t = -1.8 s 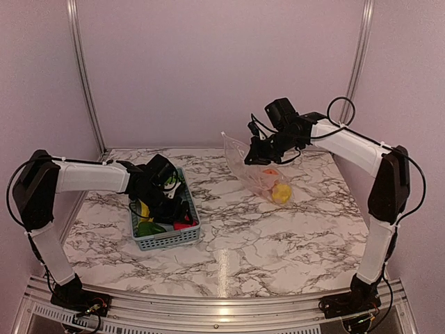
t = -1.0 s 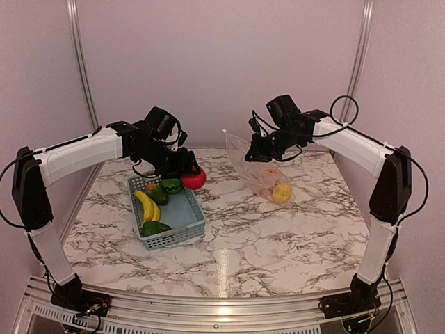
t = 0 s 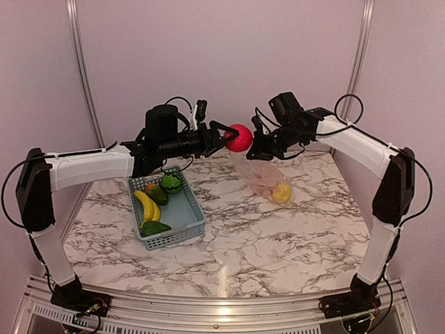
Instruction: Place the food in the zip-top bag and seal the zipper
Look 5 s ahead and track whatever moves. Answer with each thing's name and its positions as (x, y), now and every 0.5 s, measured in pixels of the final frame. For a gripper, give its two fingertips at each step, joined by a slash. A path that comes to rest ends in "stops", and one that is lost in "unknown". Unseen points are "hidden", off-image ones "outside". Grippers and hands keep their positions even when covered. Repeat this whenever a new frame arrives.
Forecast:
red apple: (238, 138) (249, 158) (260, 178) (265, 191) (265, 191) (260, 191) (243, 186) (243, 185) (293, 183) (283, 188) (280, 190)
clear zip-top bag: (258, 169) (257, 170) (256, 171) (255, 170) (255, 169) (253, 167) (249, 162) (256, 159) (284, 163) (270, 171) (268, 172)
yellow lemon: (281, 193) (281, 196) (281, 199) (280, 201) (280, 201) (274, 202) (250, 201) (248, 202) (304, 193) (298, 195) (296, 196)
orange fruit: (270, 177) (269, 179) (269, 180) (267, 181) (266, 182) (259, 182) (232, 178) (228, 178) (290, 173) (279, 177) (277, 178)
robot's left gripper: (229, 142)/(238, 135) (221, 152)/(232, 145) (220, 151)/(238, 138) (219, 131)/(235, 118) (205, 156)/(221, 147) (230, 154)/(230, 154) (238, 144)/(238, 144) (245, 137)/(254, 132) (218, 148)/(237, 144) (170, 194)/(192, 194) (142, 200)/(164, 199)
robot's right gripper: (247, 157)/(247, 157) (248, 152)/(248, 152) (247, 148)/(247, 148) (248, 148)/(248, 148) (248, 148)/(248, 148) (248, 142)/(252, 143) (264, 125)/(264, 125) (281, 128)/(281, 128) (279, 138)/(279, 138) (260, 147)/(260, 147) (258, 148)/(258, 148)

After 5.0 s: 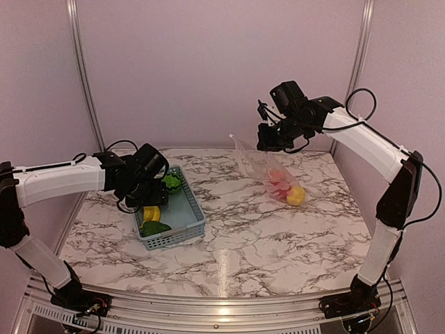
red apple: (280, 190) (280, 190) (280, 190) (280, 190) (279, 190) (264, 191) (253, 192) (245, 193) (238, 193) (244, 191) (238, 191)
yellow banana bunch: (148, 207) (148, 207) (148, 207) (150, 202) (158, 168) (190, 113) (220, 103) (231, 111) (228, 128) (229, 136) (231, 152)
green and orange papaya: (156, 194) (156, 194) (157, 194) (158, 194) (153, 196) (149, 199) stops
clear zip-top bag: (268, 172) (268, 172) (268, 172) (267, 172) (266, 171) (254, 167) (246, 166) (241, 166) (239, 170) (242, 165) (239, 163)
yellow lemon: (296, 196) (296, 196) (295, 196) (295, 196) (293, 196) (278, 198) (267, 200) (258, 202) (250, 206) (257, 202) (251, 202)
orange fruit: (277, 178) (277, 178) (277, 178) (277, 178) (275, 178) (259, 180) (249, 181) (242, 182) (241, 183) (247, 181) hidden
robot's left gripper: (142, 200)/(164, 199) (142, 200)/(158, 194) (141, 203)/(155, 196) (145, 199)/(152, 196) (151, 158)/(158, 154) (184, 104)/(190, 99) (221, 101)/(225, 96) (226, 105)/(228, 99) (220, 124)/(223, 118) (221, 133)/(229, 121) (219, 119)/(237, 106)
robot's right gripper: (258, 148)/(258, 148) (258, 148)/(258, 148) (258, 149)/(258, 149) (258, 152)/(258, 152) (257, 148)/(257, 148) (250, 137)/(250, 137) (245, 135)/(245, 135) (242, 133)/(242, 133) (242, 129)/(242, 129) stops

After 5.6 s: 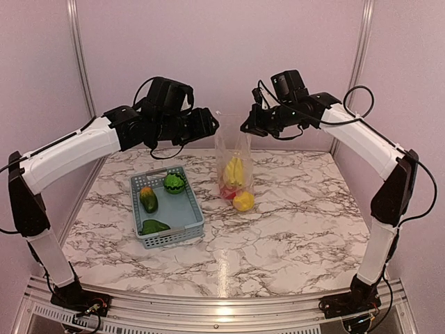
red apple: (230, 190) (230, 190) (229, 183) (261, 180) (268, 193) (265, 195) (267, 185) (285, 170) (276, 184) stops
yellow banana bunch: (234, 173) (233, 173) (234, 164) (263, 161) (261, 176) (257, 176) (264, 164) (279, 153) (268, 170) stops
clear zip-top bag: (234, 161) (233, 163) (237, 154) (262, 151) (260, 170) (258, 169) (264, 158) (279, 149) (264, 166) stops
yellow lemon: (243, 201) (243, 201) (243, 194) (274, 190) (281, 205) (276, 207) (277, 197) (299, 180) (291, 193) stops
orange fruit: hidden hidden (229, 170) hidden (268, 185) (265, 185) (261, 182) hidden (275, 177) (275, 177) hidden
robot's left gripper: (200, 132)/(218, 125) (205, 150)/(216, 146) (224, 133)/(224, 133) (237, 132)/(237, 132) (233, 158)/(233, 158) (224, 152)/(232, 149) (160, 143)/(188, 139) (140, 163)/(168, 162) (153, 166)/(180, 166) (150, 178)/(171, 179) (163, 179)/(183, 174)
robot's right gripper: (242, 129)/(242, 129) (239, 132)/(239, 132) (247, 129)/(247, 129) (270, 118)/(270, 118) (253, 136)/(261, 136) (259, 132)/(259, 132) (284, 118)/(284, 118) (281, 115)/(281, 115) (259, 134)/(259, 134) (257, 135)/(257, 135) (262, 143)/(262, 143)

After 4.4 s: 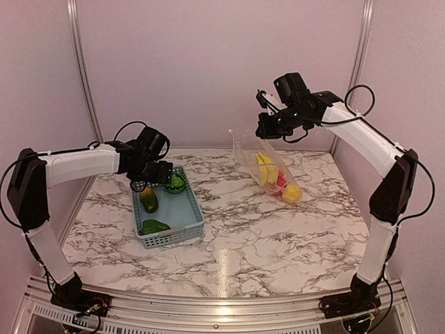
red apple: (276, 184) (277, 185) (277, 185) (277, 185) (276, 185) (271, 186) (268, 188) stops
yellow banana bunch: (267, 170) (268, 170) (268, 170) (268, 170) (265, 172) (261, 173) (258, 174) (257, 175) stops
small striped watermelon: (175, 183) (175, 184) (173, 185) (170, 188) (183, 151) (219, 139) (233, 148) (245, 166) (250, 174) stops
clear zip-top bag: (264, 166) (267, 167) (267, 167) (266, 167) (263, 168) (259, 169) (256, 170) (254, 170) stops
yellow lemon: (291, 193) (293, 193) (293, 193) (293, 193) (291, 193) (286, 196) (283, 197) stops
orange fruit: (275, 177) hidden hidden hidden hidden (268, 180) (266, 180) (265, 180) (265, 180) (264, 180) hidden
robot's left gripper: (148, 174)/(170, 176) (163, 181)/(183, 177) (161, 182)/(180, 176) (160, 184)/(177, 179) (171, 147)/(186, 139) (215, 126)/(229, 119) (222, 145)/(238, 139) (220, 125)/(244, 119) (166, 152)/(192, 151) (142, 184)/(168, 179) (145, 193)/(166, 186)
robot's right gripper: (257, 134)/(257, 134) (262, 143)/(262, 143) (262, 143)/(262, 143) (261, 143)/(261, 143) (257, 141)/(257, 141) (249, 140)/(249, 140) (247, 140)/(247, 140) (247, 140)/(247, 140) (247, 142)/(247, 142) stops

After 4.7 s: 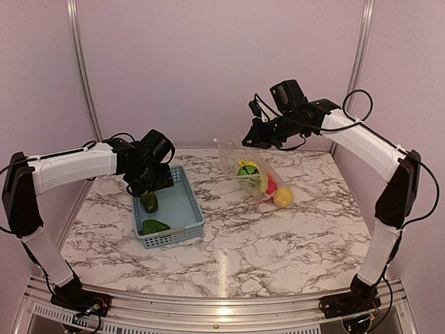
red apple: (267, 187) (267, 188) (268, 189) (267, 188) (266, 187) (265, 187) (265, 187) (265, 188) (262, 190) stops
yellow banana bunch: (255, 177) (255, 177) (255, 177) (254, 179) (252, 180) (250, 180) (251, 180) (251, 179) (247, 178) (243, 177) (243, 177)
small striped watermelon: (248, 176) (249, 177) (249, 178) (247, 180) (244, 181) (242, 181) (243, 181) (244, 179) (241, 177) stops
green and orange papaya: (148, 200) (148, 200) (148, 200) (155, 188) (168, 166) (193, 138) (222, 130) (227, 148) (241, 166) (253, 181) (253, 181)
robot's left gripper: (145, 189)/(168, 182) (142, 196)/(162, 189) (137, 199)/(156, 193) (145, 197)/(159, 194) (159, 161)/(175, 156) (185, 130)/(200, 124) (217, 126)/(231, 122) (218, 148)/(233, 142) (230, 163)/(252, 149) (215, 129)/(237, 112) (164, 151)/(190, 154)
robot's right gripper: (244, 143)/(244, 143) (248, 145)/(248, 145) (248, 145)/(248, 145) (245, 146)/(245, 146) (237, 145)/(237, 145) (235, 145)/(235, 145) (237, 146)/(237, 146) (241, 143)/(241, 143) (243, 137)/(243, 137) stops

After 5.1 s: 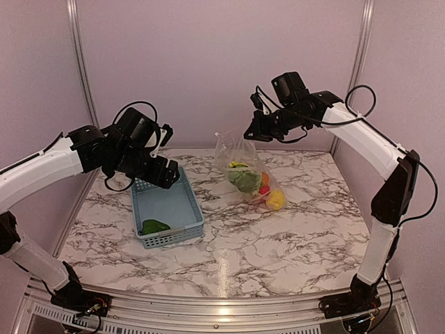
red apple: (259, 192) (259, 192) (259, 192) (259, 192) (259, 192) (259, 192) (259, 192) (259, 192) (259, 192) (253, 195) (233, 206)
yellow banana bunch: (243, 177) (243, 179) (241, 180) (241, 180) (241, 180) (241, 180) (241, 180) (242, 180) (242, 180) (238, 182) (225, 189)
small striped watermelon: (238, 176) (237, 177) (235, 177) (236, 177) (236, 177) (236, 177) (236, 177) (237, 176) (237, 176) (234, 177) (221, 179)
green and orange papaya: (252, 181) (251, 182) (248, 186) (248, 185) (248, 185) (249, 185) (249, 185) (250, 184) (250, 184) (248, 186) (244, 192)
green bell pepper: (154, 228) (154, 228) (154, 227) (153, 226) (152, 227) (154, 224) (167, 201) (180, 149) (202, 125) (220, 111) (226, 114)
clear zip-top bag: (245, 170) (245, 172) (243, 175) (244, 174) (244, 174) (244, 173) (244, 173) (245, 173) (245, 173) (243, 173) (236, 175)
yellow lemon: (275, 200) (275, 200) (275, 200) (275, 200) (275, 200) (275, 200) (275, 200) (275, 200) (275, 200) (270, 203) (248, 213)
robot's left gripper: (153, 168)/(178, 177) (141, 204)/(161, 221) (144, 212)/(159, 232) (151, 202)/(168, 219) (144, 213)/(162, 230) (148, 218)/(161, 233) (161, 193)/(175, 205) (170, 145)/(189, 150) (194, 118)/(209, 114) (213, 116)/(224, 109) (217, 116)/(229, 110)

